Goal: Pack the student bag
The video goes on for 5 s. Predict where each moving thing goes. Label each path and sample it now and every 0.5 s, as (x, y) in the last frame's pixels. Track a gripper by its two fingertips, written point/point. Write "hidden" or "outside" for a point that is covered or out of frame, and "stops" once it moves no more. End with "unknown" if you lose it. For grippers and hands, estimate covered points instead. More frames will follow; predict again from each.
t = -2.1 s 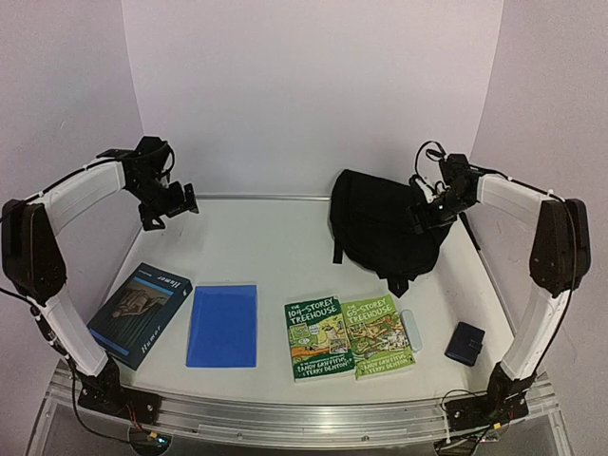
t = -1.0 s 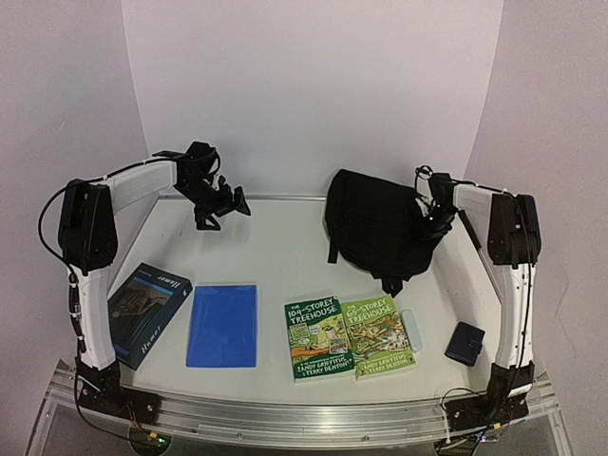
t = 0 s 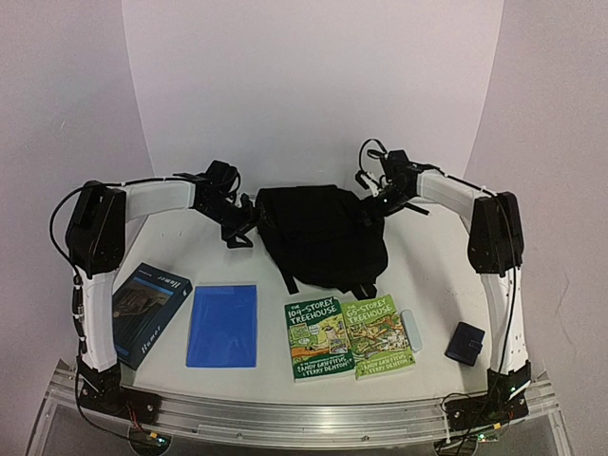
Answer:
black backpack: (324, 237) (324, 237) (324, 237) (324, 238) (325, 238) (325, 238) (325, 238) (326, 238) (325, 238) (304, 230) (306, 231)
robot's left gripper: (252, 245)/(274, 229) (260, 255)/(275, 242) (268, 252)/(273, 247) (272, 251)/(272, 250) (273, 251)/(273, 250) (273, 251)/(274, 251) (273, 252)/(274, 251) (274, 252)/(275, 251) (272, 251)/(273, 251) (254, 245)/(254, 244) (237, 243)/(253, 225)
robot's right gripper: (354, 221)/(377, 210) (309, 226)/(327, 220) (294, 247)/(309, 246) (287, 253)/(300, 253) (283, 248)/(293, 250) (280, 251)/(294, 255) (285, 255)/(286, 255) (291, 241)/(291, 241) (305, 249)/(305, 249) (345, 231)/(346, 231) (342, 230)/(342, 230)

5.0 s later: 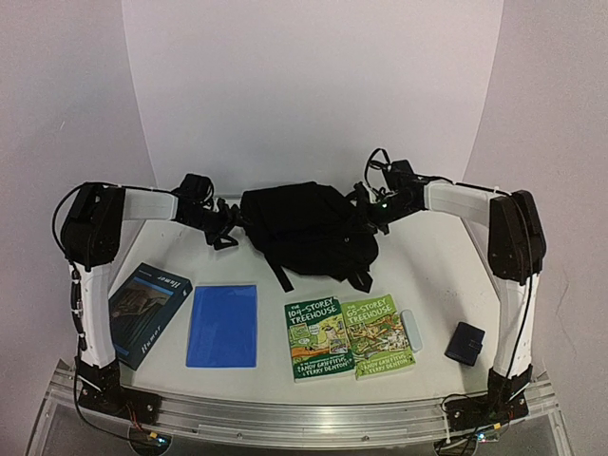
black backpack: (307, 231) (300, 232) (296, 231) (295, 229) (296, 231) (295, 234) (293, 237) (292, 241) (291, 243) stops
robot's left gripper: (239, 243)/(254, 226) (269, 255)/(291, 236) (267, 253)/(268, 252) (250, 249)/(251, 248) (262, 227)/(285, 229) (294, 241)/(310, 252) (295, 262)/(295, 262) (266, 244)/(270, 247) (302, 234)/(325, 253) (319, 268)/(320, 268) (302, 249)/(303, 249)
robot's right gripper: (343, 230)/(344, 230) (318, 239)/(318, 240) (335, 252)/(335, 252) (355, 242)/(356, 243) (339, 242)/(339, 242) (339, 240)/(339, 240) (350, 237)/(350, 237) (357, 233)/(357, 233) (342, 236)/(343, 236) (344, 233)/(345, 233) (344, 224)/(344, 224)

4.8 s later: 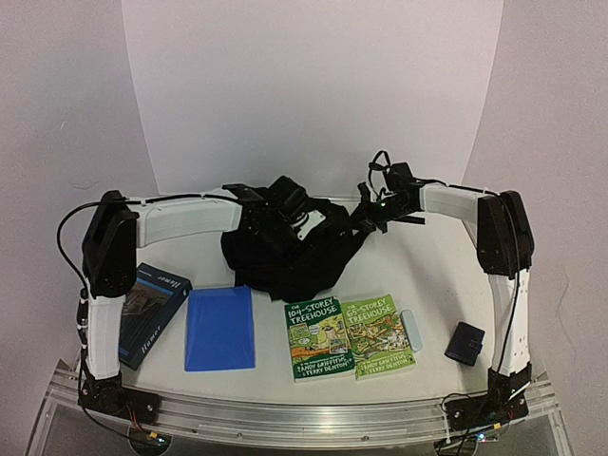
black backpack: (288, 243) (287, 242) (309, 236) (346, 228) stops
dark teal Humor book: (138, 314) (138, 314) (138, 314) (138, 314) (138, 314) (138, 314) (138, 314) (138, 314) (138, 314) (171, 268) (183, 257)
robot's left gripper: (309, 264)/(309, 264) (298, 252)/(299, 252) (301, 229)/(302, 230) (267, 234)/(291, 249) (178, 276)/(216, 268) (121, 322)/(151, 296) (116, 341)/(136, 309) (111, 358)/(127, 324) (120, 346)/(138, 315) (153, 285)/(172, 274) (184, 256)/(202, 253)
robot's right gripper: (347, 225)/(347, 225) (342, 226)/(342, 226) (379, 222)/(379, 223) (374, 233)/(394, 242) (342, 207)/(365, 212) (330, 218)/(352, 222) (330, 219)/(352, 222) (330, 219)/(353, 223) (331, 221)/(354, 225) (329, 217)/(351, 221) (310, 208)/(331, 210)

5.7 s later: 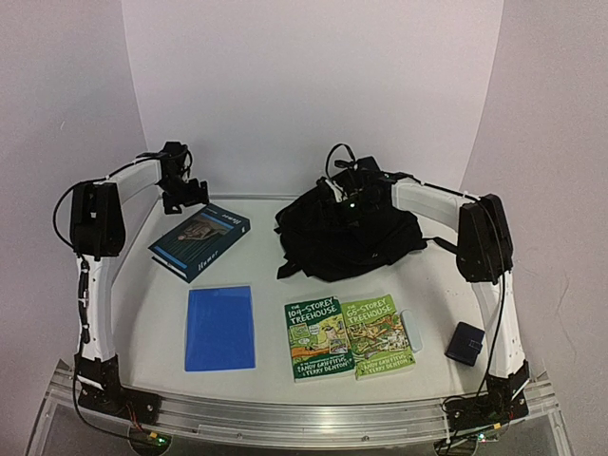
dark teal Humor book: (199, 241) (208, 245) (220, 255) (228, 265) (228, 265) (229, 265) (233, 260) (233, 239) (234, 219) (242, 198) (256, 186)
blue folder: (219, 329) (219, 329) (225, 333) (233, 341) stops
robot's left gripper: (181, 212)/(208, 204) (194, 219)/(217, 208) (221, 231)/(232, 227) (219, 228)/(238, 222) (189, 272)/(208, 255) (179, 291)/(197, 270) (187, 280)/(198, 266) (190, 254)/(190, 254) (186, 228)/(187, 228) (191, 197)/(192, 196) (200, 186)/(202, 181)
robot's right gripper: (303, 228)/(324, 229) (309, 231)/(330, 231) (302, 234)/(321, 232) (261, 244)/(279, 242) (256, 248)/(275, 245) (257, 257)/(280, 250) (265, 255)/(279, 253) (267, 254)/(282, 253) (279, 224)/(299, 230) (298, 201)/(312, 214) (299, 195)/(300, 201)

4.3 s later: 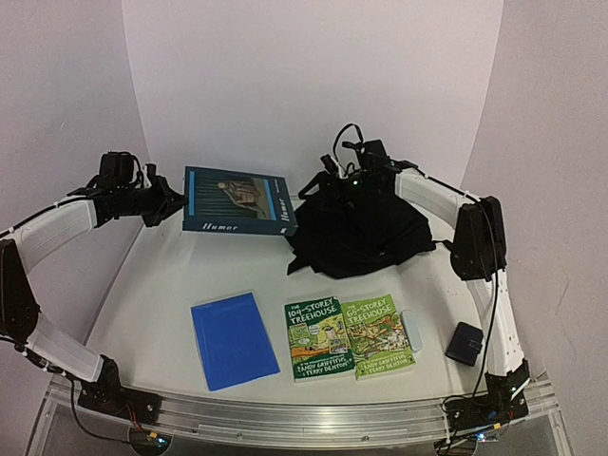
black backpack: (358, 228) (357, 228) (356, 228) (356, 228) (356, 228) (356, 228) (356, 228) (356, 228) (351, 223) (346, 219) (342, 219)
dark teal Humor book: (237, 201) (251, 190) (264, 180) (265, 185) (264, 185) (237, 187) (225, 198) (223, 199) (233, 200) (266, 211) (292, 208)
robot's left gripper: (187, 202)/(187, 201) (200, 185)/(200, 184) (193, 192)/(205, 164) (208, 202)/(215, 175) (218, 187)/(219, 184) (198, 189)/(199, 186) (189, 199)/(191, 196) (186, 200)/(187, 197) (192, 204)/(193, 201) (226, 214)/(227, 211) (256, 212)/(257, 209)
robot's right gripper: (299, 198)/(316, 209) (296, 198)/(301, 211) (310, 188)/(310, 190) (310, 193)/(310, 195) (309, 183)/(310, 201) (328, 187)/(344, 191) (311, 242)/(323, 232) (319, 232)/(319, 232) (332, 187)/(333, 187) (336, 168)/(337, 168) (328, 164)/(328, 164)

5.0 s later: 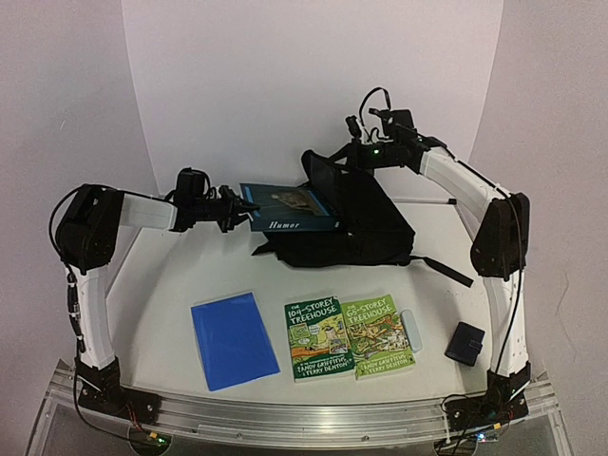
black backpack: (342, 219) (327, 222) (322, 225) (321, 228) stops
dark teal Humor book: (294, 208) (315, 217) (329, 216) (326, 222) stops
light green 65-Storey Treehouse book: (376, 336) (376, 336) (376, 336) (376, 336) (376, 336) (376, 336) (376, 336) (376, 336) (376, 336) (373, 327) (372, 315)
robot's left gripper: (258, 211)/(258, 208) (284, 221)/(285, 219) (298, 222)/(300, 218) (269, 232)/(287, 208) (246, 235)/(267, 211) (234, 246)/(260, 228) (262, 289)/(291, 293) (275, 301)/(307, 305) (279, 297)/(312, 297) (285, 293)/(316, 290) (320, 280)/(344, 278)
robot's right gripper: (328, 163)/(328, 163) (314, 162)/(315, 162) (306, 162)/(306, 163) (342, 176)/(342, 177) (362, 227)/(370, 231) (361, 201)/(386, 210) (389, 218)/(412, 213) (418, 331)/(423, 300) (399, 364)/(396, 325) (393, 358)/(392, 321) (394, 325)/(401, 291)

